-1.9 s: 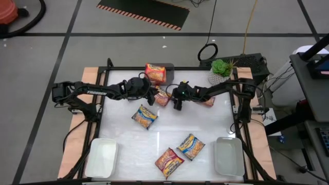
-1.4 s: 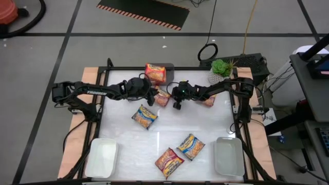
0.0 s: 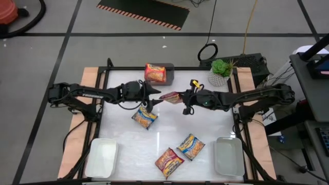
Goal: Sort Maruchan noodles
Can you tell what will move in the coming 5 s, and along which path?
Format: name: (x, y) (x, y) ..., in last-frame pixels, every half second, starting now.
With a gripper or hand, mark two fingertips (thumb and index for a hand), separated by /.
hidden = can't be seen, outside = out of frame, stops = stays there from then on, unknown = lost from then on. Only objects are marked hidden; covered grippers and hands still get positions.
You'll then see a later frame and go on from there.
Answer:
maroon noodle packet: (171, 98) (170, 99) (169, 100) (170, 100) (164, 106) (146, 121) (127, 137) (114, 145) (106, 148) (104, 146) (104, 140)
robot's left gripper: (161, 92)/(163, 101) (162, 98)/(162, 106) (163, 98)/(164, 106) (163, 98)/(163, 101) (158, 105)/(158, 107) (140, 114)/(140, 117) (119, 130)/(118, 133) (106, 144)/(105, 147) (100, 143)/(100, 145) (95, 139)/(94, 141) (94, 138)/(94, 140)
robot's right gripper: (176, 92)/(176, 92) (174, 94)/(174, 94) (172, 93)/(172, 93) (172, 93)/(172, 93) (179, 90)/(180, 88) (188, 92)/(190, 88) (188, 93)/(190, 89) (188, 95)/(190, 91) (188, 100)/(190, 96) stops

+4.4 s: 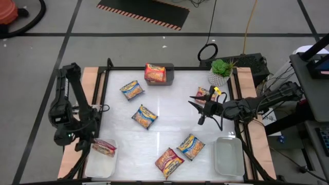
maroon noodle packet: (104, 147) (104, 140) stops
robot's left gripper: (96, 141)/(95, 144) (94, 138)/(94, 140) (93, 139)/(93, 143) (94, 142)/(94, 147) (102, 133)/(103, 138) (114, 121)/(114, 128) (123, 106)/(124, 113) (133, 117)/(135, 124) (141, 130)/(142, 137) (143, 126)/(144, 133) (144, 125)/(145, 132)
robot's right gripper: (188, 100)/(190, 96) (188, 100)/(190, 96) (188, 100)/(190, 96) (185, 106)/(185, 102) (183, 106)/(184, 102) (187, 100)/(188, 97) (195, 95)/(196, 92) (197, 98)/(200, 96) (204, 105)/(207, 103) (208, 107)/(214, 104) (211, 109)/(217, 106)

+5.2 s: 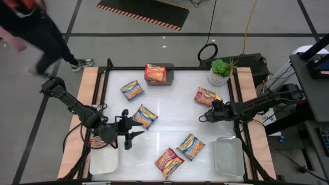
maroon noodle packet: (206, 97) (206, 97) (206, 97) (205, 96) (204, 96) (203, 96) (199, 96) (192, 99) (186, 109) (185, 122) (188, 127)
passerby's hand: (26, 46)/(22, 50) (89, 34)/(86, 38) (165, 15)/(162, 20) (199, 8)/(195, 12) outside outside outside outside outside outside outside
robot's left gripper: (144, 125)/(145, 132) (145, 123)/(146, 130) (145, 122)/(146, 129) (145, 122)/(146, 129) (146, 122)/(147, 129) (146, 123)/(147, 129) (146, 123)/(147, 129) (146, 123)/(147, 129) (147, 119)/(149, 126) (155, 126)/(156, 133) (167, 129)/(167, 135)
robot's right gripper: (209, 109)/(215, 106) (208, 108)/(214, 105) (207, 108)/(213, 104) (206, 107)/(211, 103) (206, 106)/(211, 102) (209, 103)/(210, 102) (206, 103)/(206, 103) (198, 103)/(198, 103) (191, 112)/(191, 112) (192, 120)/(192, 120) (194, 122)/(194, 122)

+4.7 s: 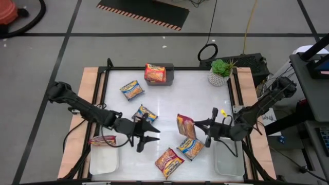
maroon noodle packet: (186, 126) (189, 127) (192, 128) (189, 130) (185, 133) (184, 132) (183, 132) (183, 133) (183, 134) (183, 135) (178, 133)
robot's left gripper: (160, 132)/(160, 139) (172, 132)/(171, 139) (179, 128)/(177, 140) (180, 126)/(177, 138) (180, 128)/(176, 140) (180, 132)/(175, 144) (187, 135)/(181, 147) (188, 139)/(184, 147) (187, 141)/(184, 148) (186, 144)/(184, 147) (187, 142)/(185, 145)
robot's right gripper: (193, 122)/(193, 122) (195, 123)/(195, 123) (200, 124)/(200, 124) (198, 125)/(198, 125) (192, 130)/(192, 130) (191, 129)/(191, 129) (190, 128)/(190, 128) (190, 128)/(190, 128) (190, 128)/(190, 128) (192, 129)/(192, 129) (198, 125)/(201, 120)

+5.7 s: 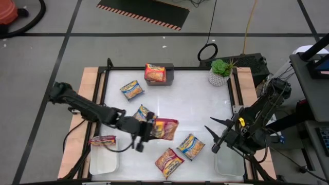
maroon noodle packet: (164, 129) (145, 126) (134, 127) (127, 131) (128, 135) (131, 137) stops
robot's left gripper: (163, 134)/(162, 138) (138, 131)/(137, 135) (126, 130)/(125, 134) (119, 132)/(118, 135) (115, 130)/(114, 134) (125, 138)/(125, 142) (127, 138)/(127, 141) (124, 140)/(125, 143) (125, 139)/(126, 143) (127, 137)/(127, 141) (129, 134)/(129, 138)
robot's right gripper: (205, 125)/(210, 118) (204, 124)/(209, 116) (204, 123)/(209, 116) (204, 123)/(209, 116) (204, 123)/(209, 116) (204, 123)/(209, 116) (175, 131)/(176, 124) (148, 141)/(147, 135) (142, 139)/(142, 132) stops

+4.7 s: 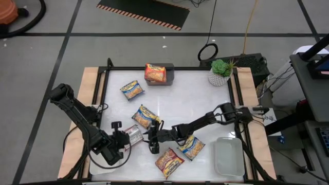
maroon noodle packet: (131, 137) (131, 137) (130, 137) (133, 136) (140, 135) (145, 133) (146, 133) (147, 134) (150, 138) (153, 141) (153, 142)
robot's left gripper: (128, 136)/(128, 140) (130, 133)/(130, 136) (130, 133)/(130, 136) (131, 131)/(132, 134) (145, 128)/(146, 132) (147, 142)/(148, 146) (148, 142)/(150, 150) (146, 130)/(150, 141) (141, 127)/(145, 137) (149, 140)/(152, 152) (153, 147)/(153, 158)
robot's right gripper: (143, 141)/(143, 134) (143, 140)/(144, 134) (142, 139)/(142, 137) (144, 135)/(144, 135) (148, 128)/(148, 128) (151, 127)/(151, 127) (152, 127)/(152, 127) (156, 128)/(156, 128) (162, 138)/(162, 138) (163, 145)/(163, 145) (161, 146)/(161, 146)

